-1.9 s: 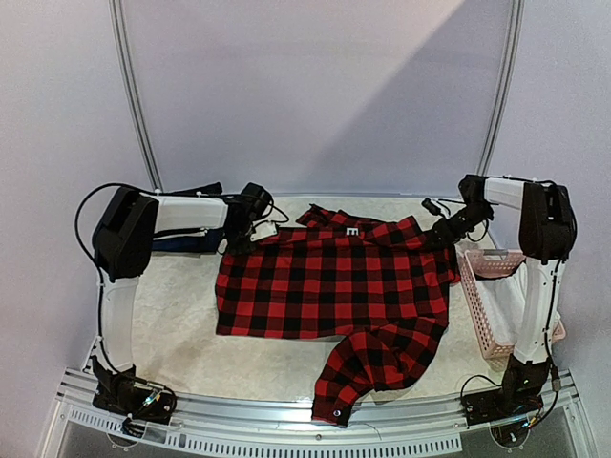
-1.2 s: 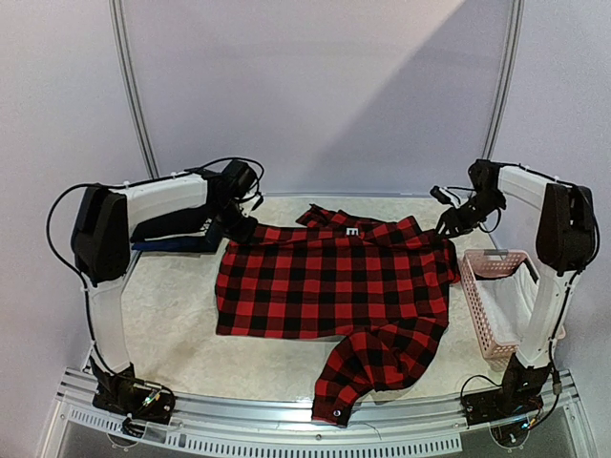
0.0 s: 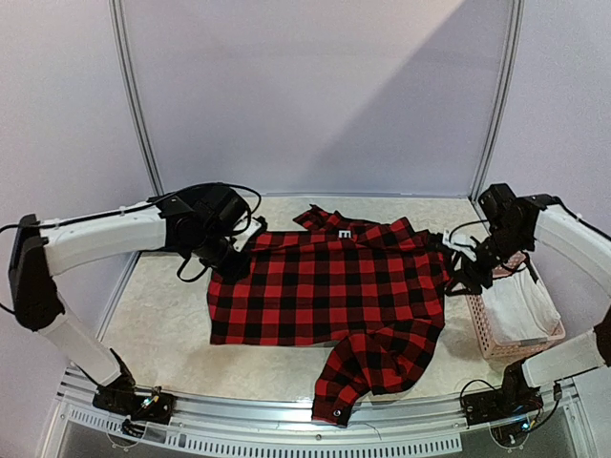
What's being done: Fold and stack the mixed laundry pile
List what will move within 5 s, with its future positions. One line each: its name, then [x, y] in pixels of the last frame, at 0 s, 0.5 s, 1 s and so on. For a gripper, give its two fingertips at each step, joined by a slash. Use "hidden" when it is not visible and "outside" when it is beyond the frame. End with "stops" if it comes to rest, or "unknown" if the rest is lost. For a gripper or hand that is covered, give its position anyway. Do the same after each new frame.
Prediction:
robot's left gripper: [240, 269]/[248, 276] [227, 324]/[230, 336] [225, 340]/[226, 353] [226, 342]/[226, 342] [223, 339]/[223, 339] [222, 331]/[222, 331] [221, 323]/[221, 323] [220, 322]/[220, 322] [220, 322]/[220, 322] [220, 321]/[220, 321] [221, 304]/[221, 304]
robot's right gripper: [446, 294]/[448, 276] [447, 355]/[438, 334] [442, 354]/[433, 333] [444, 363]/[431, 337] [427, 365]/[420, 352] [419, 322]/[419, 322] [426, 374]/[413, 348] [426, 375]/[413, 351] [439, 359]/[426, 334] [423, 338]/[422, 337] [423, 294]/[423, 293]

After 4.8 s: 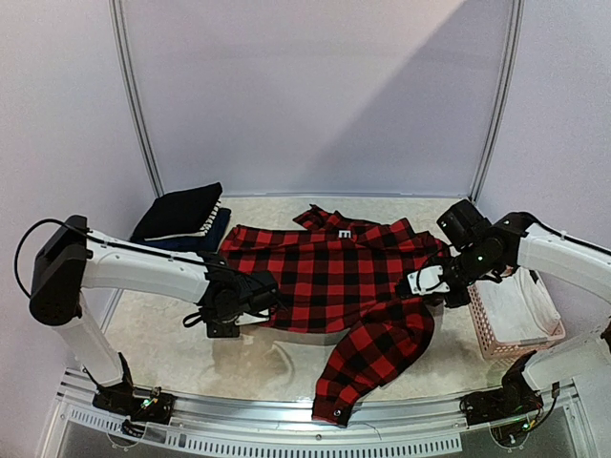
red and black plaid shirt: [339, 294] [342, 290] [344, 286] [344, 285] [344, 284] [344, 284] [344, 284] [344, 285] [346, 297] [350, 304] [352, 306]
robot's left gripper: [220, 317]/[220, 317] [222, 284]/[222, 284] [228, 275]/[228, 275] [239, 266]/[239, 266] [220, 250]/[227, 260] [205, 298]/[218, 301] [216, 289]/[229, 290] [219, 294]/[219, 294] [194, 310]/[194, 310] [180, 307]/[192, 308] [209, 297]/[226, 298]
robot's right gripper: [421, 302]/[421, 301] [426, 288]/[426, 287] [417, 267]/[417, 266] [417, 268]/[417, 268] [427, 261]/[435, 248] [434, 292]/[441, 279] [432, 302]/[440, 290] [434, 294]/[434, 292] [442, 317]/[442, 316] [452, 339]/[454, 330] [445, 300]/[449, 286]

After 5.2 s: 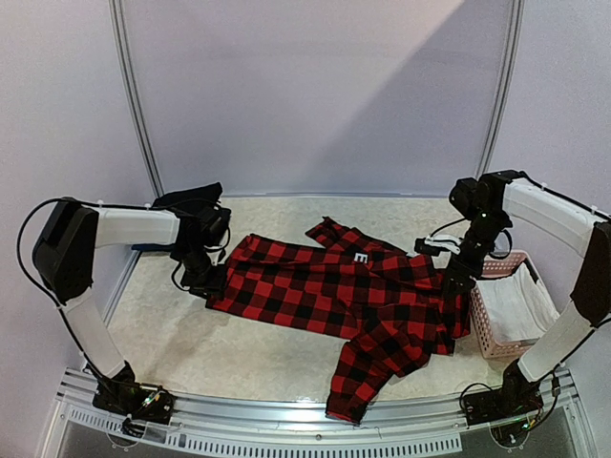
red and black plaid shirt: [352, 306] [346, 309] [324, 312] stops
robot's left gripper: [212, 299]/[224, 299] [206, 315]/[206, 315] [182, 291]/[196, 292] [256, 211]/[270, 211] [282, 232]/[293, 229] [283, 238]/[294, 234] [295, 236]/[296, 236] [292, 236]/[301, 231] [292, 237]/[304, 230] [305, 240]/[311, 235] [320, 229]/[320, 229]
robot's right gripper: [445, 297]/[450, 283] [443, 283]/[449, 269] [408, 235]/[416, 225] [381, 220]/[390, 215] [384, 240]/[393, 236] [384, 238]/[394, 234] [385, 240]/[395, 236] [379, 228]/[389, 225] [350, 235]/[362, 239] [344, 228]/[356, 235] [368, 232]/[379, 238]

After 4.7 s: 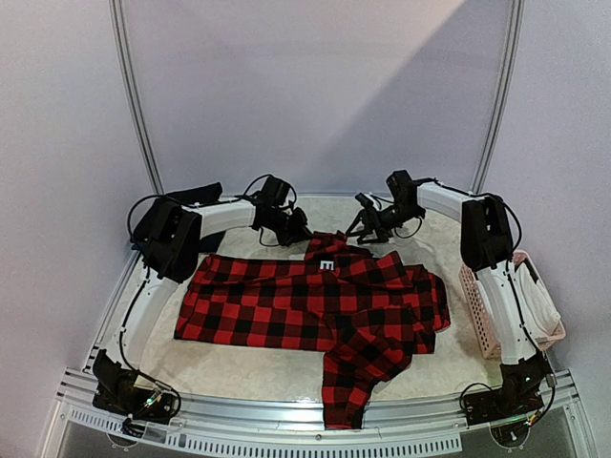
robot's left gripper: [312, 237]/[312, 237] [323, 221]/[323, 221] [336, 196]/[336, 196] [347, 198]/[347, 198] [347, 215]/[347, 215] [360, 217]/[360, 217] [352, 193]/[352, 193] [333, 183]/[333, 183] [302, 227]/[302, 227] [320, 203]/[320, 203] [275, 209]/[275, 207]
robot's right gripper: [348, 234]/[359, 241] [371, 216]/[382, 221] [369, 223]/[379, 230] [392, 215]/[398, 212] [409, 250]/[417, 237] [411, 259]/[419, 244] [402, 269]/[417, 257] [386, 296]/[400, 280] [387, 306]/[400, 284] [389, 305]/[403, 284] [393, 300]/[407, 279]

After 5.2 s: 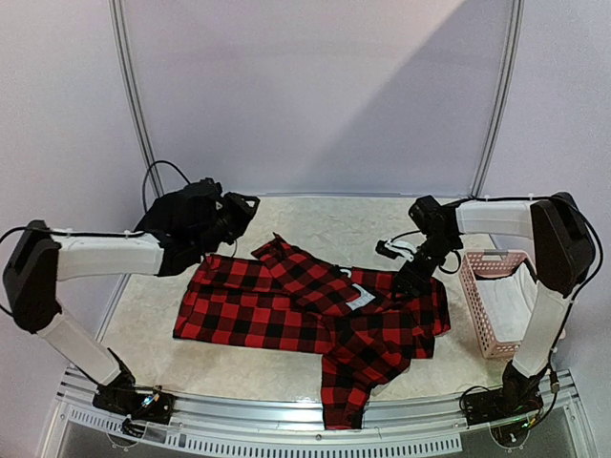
robot's left gripper: [252, 209]/[258, 200] [251, 212]/[267, 209] [252, 245]/[267, 243] [253, 252]/[264, 251] [262, 249]/[262, 249] [251, 204]/[251, 204] [225, 219]/[225, 219] [214, 243]/[214, 243] [206, 250]/[206, 250] [203, 262]/[203, 262] [187, 292]/[204, 295]

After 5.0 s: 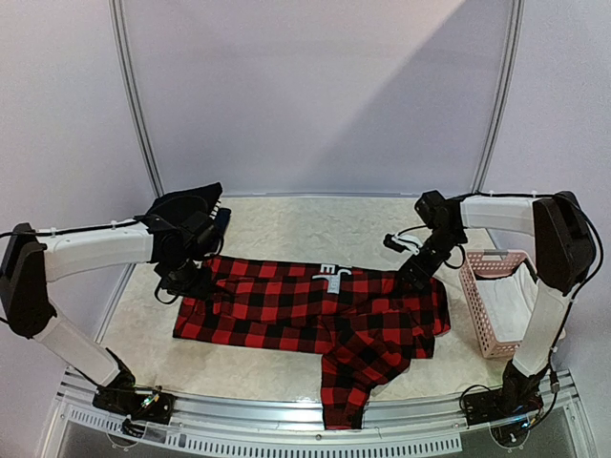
robot's left gripper: [187, 292]/[203, 295] [195, 294]/[212, 292] [203, 289]/[214, 287] [214, 265]/[214, 265] [221, 236]/[221, 236] [225, 245]/[226, 245] [215, 252]/[226, 250] [215, 270]/[226, 267] [216, 269]/[225, 265] [224, 261]/[224, 261] [217, 242]/[217, 242]
robot's right gripper: [399, 292]/[415, 274] [398, 282]/[414, 263] [399, 285]/[414, 266] [399, 288]/[415, 269] [400, 286]/[416, 267] [400, 287]/[416, 268] [391, 279]/[406, 263] stops

